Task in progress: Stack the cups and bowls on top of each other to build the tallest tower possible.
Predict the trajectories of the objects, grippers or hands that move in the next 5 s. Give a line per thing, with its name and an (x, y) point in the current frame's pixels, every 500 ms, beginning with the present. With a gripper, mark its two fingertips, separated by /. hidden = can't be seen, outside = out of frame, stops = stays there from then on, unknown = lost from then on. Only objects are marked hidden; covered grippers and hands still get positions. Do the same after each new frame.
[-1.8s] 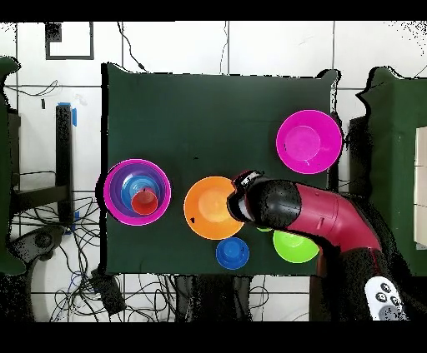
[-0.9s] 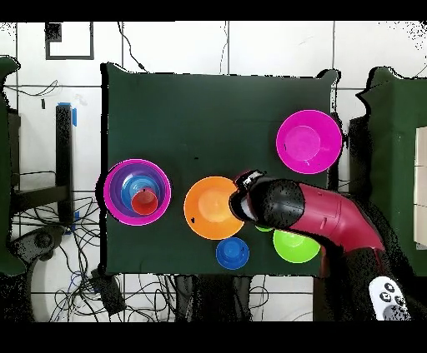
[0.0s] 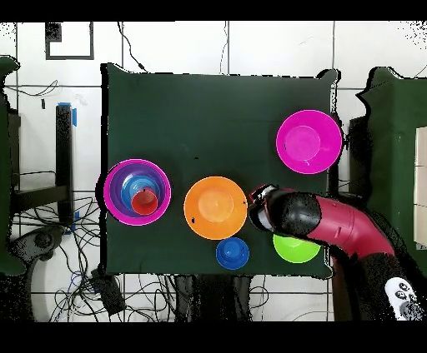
gripper: (264, 197)/(272, 209) (257, 206)/(265, 217) (248, 211)/(256, 222) (240, 212)/(249, 223) (229, 207)/(238, 218) (215, 206)/(224, 215) (214, 204)/(222, 213) (221, 197)/(221, 197) (223, 190)/(223, 190) (220, 184)/(220, 184) (217, 184)/(217, 184)

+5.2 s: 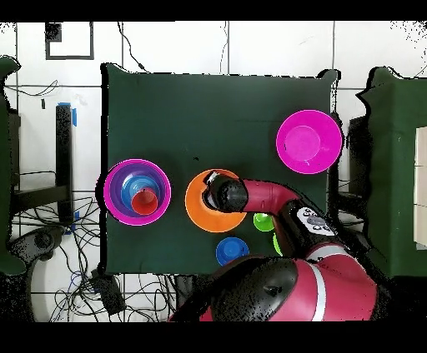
orange bowl: (216, 200) (223, 184) (229, 168) (234, 152) (234, 141) (231, 136) stops
gripper: (217, 184)/(217, 184) (225, 172)/(225, 172) (238, 155)/(238, 155) (239, 139)/(239, 139) (231, 127)/(231, 127) (224, 124)/(225, 125) (222, 121)/(226, 125) (223, 118)/(229, 123) (228, 116)/(238, 123) (232, 124)/(244, 131) (233, 137)/(245, 144)

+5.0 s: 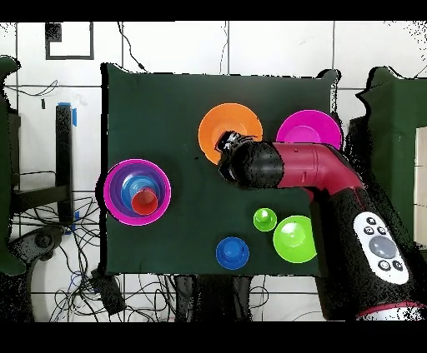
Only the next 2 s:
gripper: (233, 141)/(245, 148) (233, 153)/(245, 161) (238, 161)/(250, 169) (244, 170)/(255, 179) (245, 178)/(256, 187)

